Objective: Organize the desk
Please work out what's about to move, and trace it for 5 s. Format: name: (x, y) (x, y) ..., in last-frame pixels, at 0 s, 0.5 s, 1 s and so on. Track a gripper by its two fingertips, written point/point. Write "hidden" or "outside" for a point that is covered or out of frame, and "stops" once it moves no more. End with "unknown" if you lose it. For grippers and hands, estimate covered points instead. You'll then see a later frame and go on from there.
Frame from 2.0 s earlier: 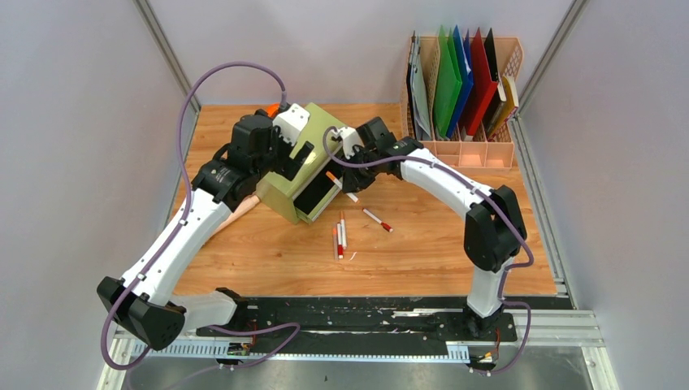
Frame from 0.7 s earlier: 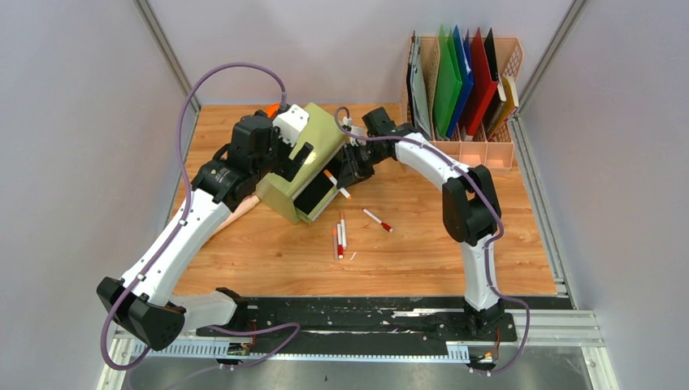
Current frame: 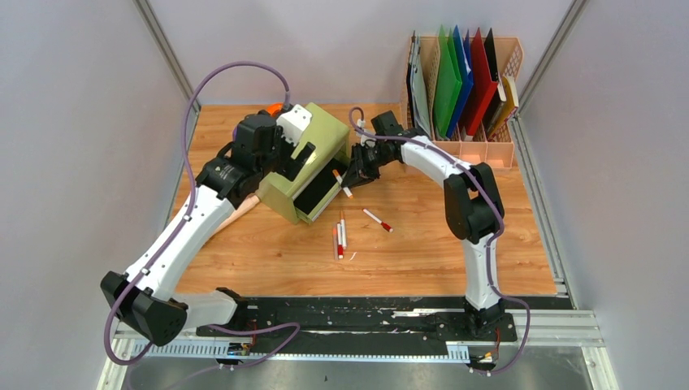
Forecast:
white marker with orange cap: (342, 183) (312, 194) hidden hidden hidden hidden hidden hidden hidden hidden hidden
white marker with red cap: (378, 221) (378, 221) (378, 221) (378, 221) (378, 221) hidden hidden hidden (373, 214) (365, 190) (334, 180)
robot's left gripper: (268, 138)/(297, 158) (271, 136)/(299, 156) (272, 136)/(300, 156) (319, 158)/(335, 189) (366, 185)/(364, 216) (375, 202)/(364, 228) (388, 207)/(376, 226) (383, 222)/(376, 230) (375, 224)/(375, 224) (376, 190)/(376, 190) (335, 164)/(335, 164)
robot's right gripper: (344, 186)/(346, 186) (335, 175)/(342, 179) (335, 173)/(344, 177) (387, 157)/(399, 158) (438, 164)/(466, 169) (453, 177)/(480, 183) stops

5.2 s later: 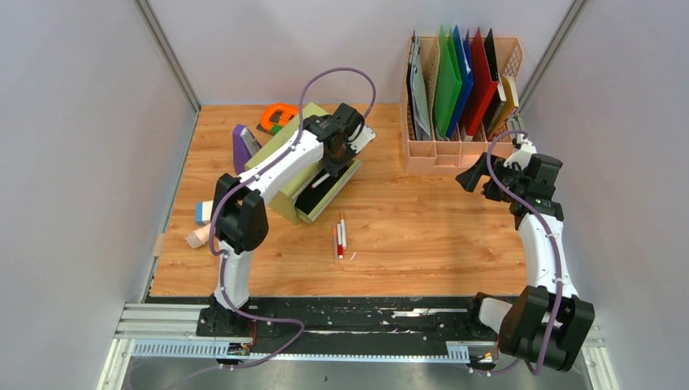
robot's left gripper: (329, 168)/(332, 172) (330, 171)/(341, 184) (351, 216)/(348, 241) (339, 234)/(327, 255) (340, 237)/(329, 252) (334, 240)/(328, 249) (333, 245)/(330, 251) (340, 240)/(338, 244) (329, 240)/(322, 254) (312, 236)/(307, 250) (315, 241)/(312, 250)

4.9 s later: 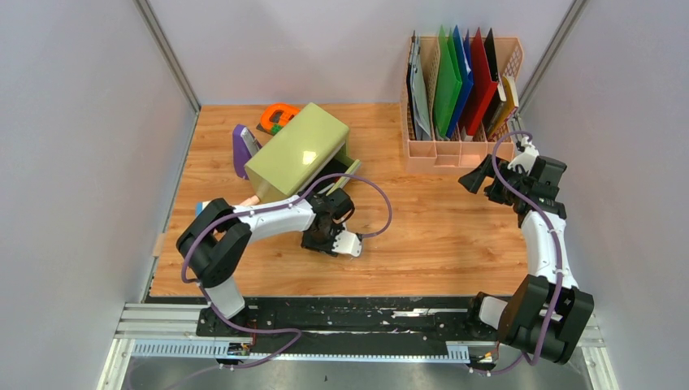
robot's left gripper: (315, 239)/(311, 249) (317, 249)/(316, 250) (323, 249)/(323, 250) (319, 197)/(320, 197) (317, 190)/(320, 194) (322, 189)/(329, 199) (344, 206)/(343, 227) (336, 232)/(332, 250) (341, 239)/(337, 253) (339, 249)/(339, 249) (349, 249)/(349, 249)

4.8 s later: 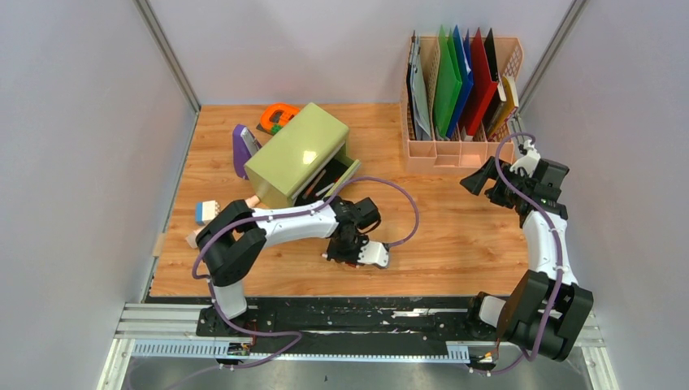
white marker with red cap: (339, 257) hidden (328, 185) (324, 185) hidden hidden (325, 182) stops
white marker with tan cap: hidden (344, 227) (344, 227) (344, 227) (344, 227) (344, 227) hidden hidden (354, 235) (339, 199) (327, 188)
robot's left gripper: (339, 261)/(339, 261) (351, 214)/(351, 214) (332, 183)/(332, 183) (325, 178)/(332, 187) (342, 199)/(347, 213) (350, 215)/(344, 237) (352, 219)/(343, 236) (348, 229)/(344, 237) (353, 238)/(353, 239) (355, 198)/(356, 199) (331, 169)/(333, 172)

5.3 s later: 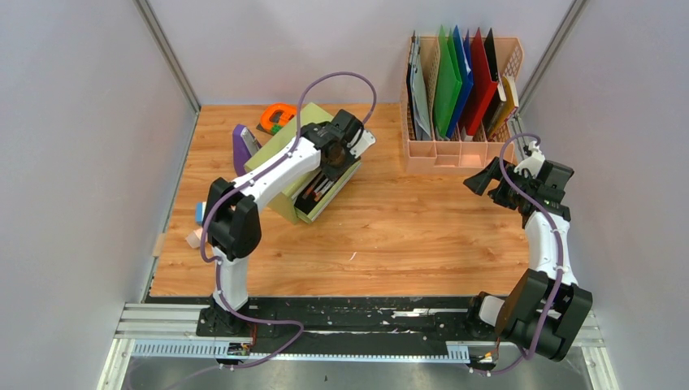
green drawer box: (300, 162) (300, 162) (300, 161) (298, 160) (296, 159) (295, 158) (295, 158) (294, 157) (293, 151) (296, 142) (304, 132)
robot's left gripper: (327, 169)/(333, 176) (337, 178)/(346, 190) (359, 201)/(364, 214) (337, 191)/(342, 204) (321, 184)/(325, 198) (326, 180)/(331, 195) (317, 158)/(331, 187) (278, 171)/(292, 200) (278, 165)/(285, 194) (287, 152)/(290, 181) (301, 138)/(300, 164)

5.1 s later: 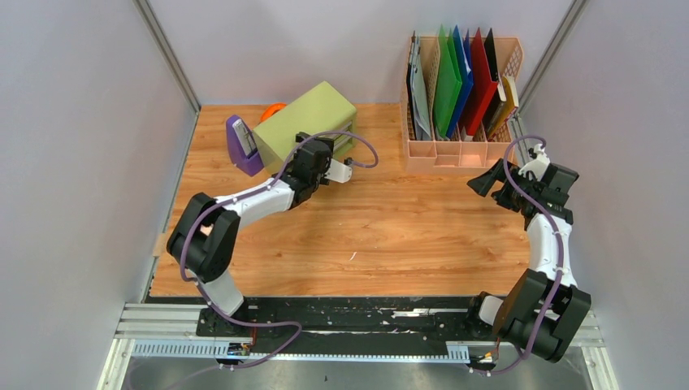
green drawer box: (305, 130) (308, 127) (308, 127) (305, 124) (299, 120) stops
orange tape dispenser: (277, 117) (277, 117) (277, 117) hidden hidden (253, 113) stops
robot's left gripper: (304, 136)/(302, 162) (322, 126)/(315, 149) (303, 139)/(301, 166) (289, 138)/(295, 167) (272, 122)/(274, 149) (265, 111)/(264, 136) (256, 119)/(265, 146) (240, 159)/(267, 178) (221, 171)/(254, 182) (220, 172)/(254, 182) (214, 174)/(250, 182)
robot's right gripper: (469, 182)/(491, 192) (471, 182)/(493, 193) (471, 182)/(493, 194) (471, 182)/(492, 193) (469, 184)/(491, 195) (470, 183)/(491, 195) (471, 183)/(493, 193) (480, 179)/(506, 188) (485, 171)/(513, 181) (480, 181)/(509, 187) (476, 185)/(508, 185)

